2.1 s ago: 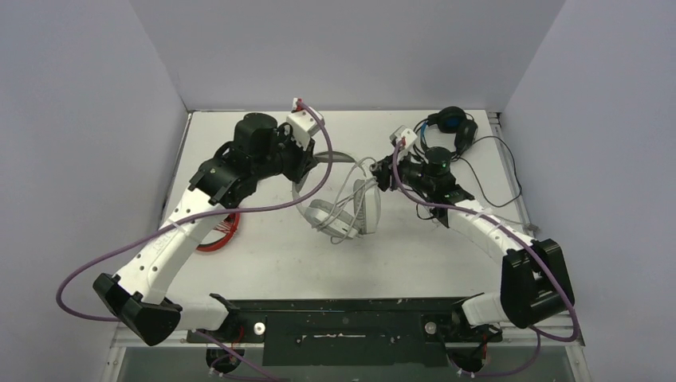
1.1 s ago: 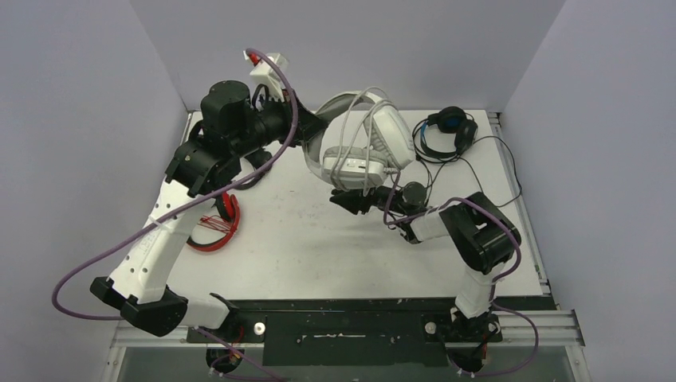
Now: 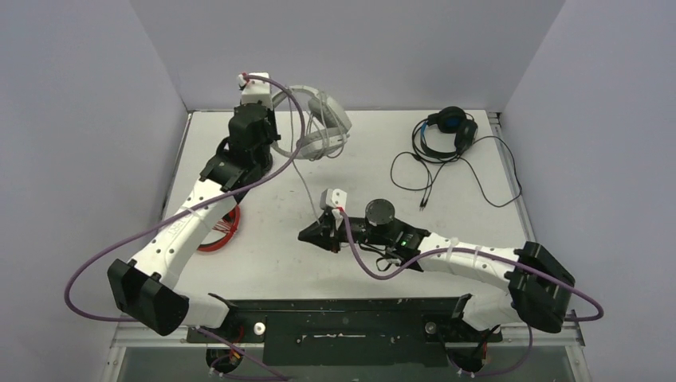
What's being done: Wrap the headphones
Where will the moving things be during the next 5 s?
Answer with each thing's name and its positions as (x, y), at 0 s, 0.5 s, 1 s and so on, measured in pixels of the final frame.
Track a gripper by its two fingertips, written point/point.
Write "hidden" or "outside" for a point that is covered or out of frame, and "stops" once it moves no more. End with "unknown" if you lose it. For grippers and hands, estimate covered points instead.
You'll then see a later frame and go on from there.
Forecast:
white headphones with cable: (312, 123) (307, 167) (314, 189) (322, 197) (337, 187) (352, 161) (356, 142) (358, 138) (358, 138) (356, 135) (335, 145)
robot's left gripper: (262, 114)/(266, 114) (276, 139)/(279, 141) (290, 159)/(293, 162) (301, 158)/(303, 161) (310, 152)/(313, 154) (318, 138)/(321, 139) (315, 134)/(319, 134) (317, 133)/(320, 132) (317, 133)/(320, 132) (317, 130)/(321, 130) (289, 149)/(292, 147)
robot's right gripper: (298, 236)/(299, 234) (337, 189)/(339, 187) (353, 178)/(355, 174) (358, 184)/(363, 178) (361, 171)/(366, 164) (347, 179)/(350, 172) (335, 202)/(338, 194) (346, 198)/(352, 188) (362, 194)/(368, 185) (362, 197)/(364, 194) (333, 215)/(334, 213)

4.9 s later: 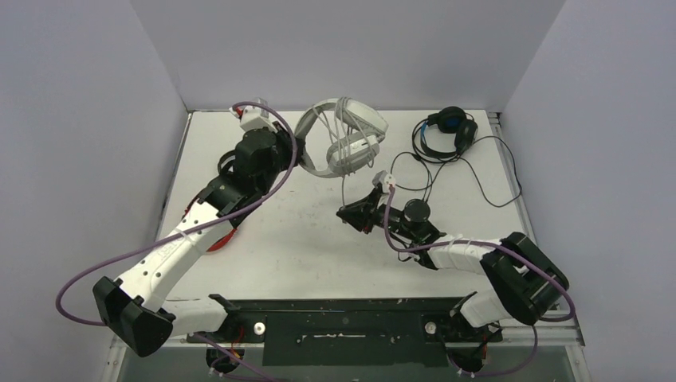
white headphones with cable: (341, 137) (318, 166) (312, 178) (313, 178) (316, 180) stops
robot's left gripper: (299, 141)/(302, 140) (268, 176)/(272, 175) (277, 194)/(280, 192) (279, 193)/(282, 191) (280, 192)/(283, 190) (292, 198)/(295, 196) (287, 197)/(290, 195) stops
robot's right gripper: (338, 210)/(340, 207) (311, 216)/(312, 214) (305, 213)/(307, 213) (301, 202)/(306, 203) (296, 195)/(311, 199) (301, 179)/(304, 179) (303, 186)/(309, 184) (327, 238)/(342, 230) (336, 248)/(350, 242) (333, 245)/(348, 239) (334, 240)/(339, 238)

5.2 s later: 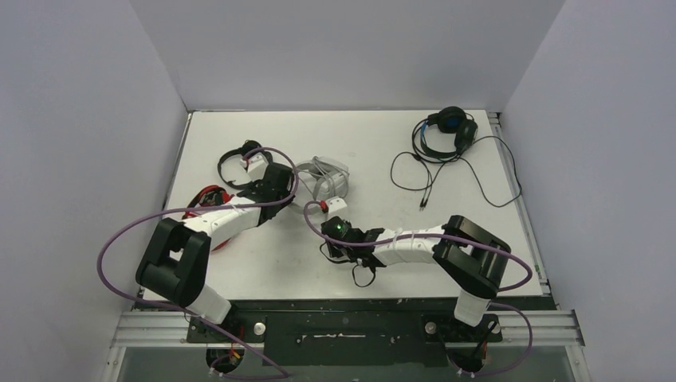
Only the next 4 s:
white headphones with cable: (318, 184) (301, 189) (280, 176) stops
robot's left gripper: (283, 197)/(286, 195) (266, 206)/(268, 204) (246, 197)/(248, 195) (241, 194)/(249, 188) (234, 187)/(255, 169) (267, 222)/(298, 222) (219, 213)/(252, 203) (217, 210)/(247, 205) (219, 200)/(250, 196)
robot's right gripper: (329, 244)/(334, 242) (315, 257)/(320, 254) (290, 235)/(294, 232) (276, 230)/(280, 227) (290, 232)/(307, 222) (376, 213)/(401, 208) (445, 203)/(476, 210) (455, 198)/(486, 203) (428, 200)/(458, 197)

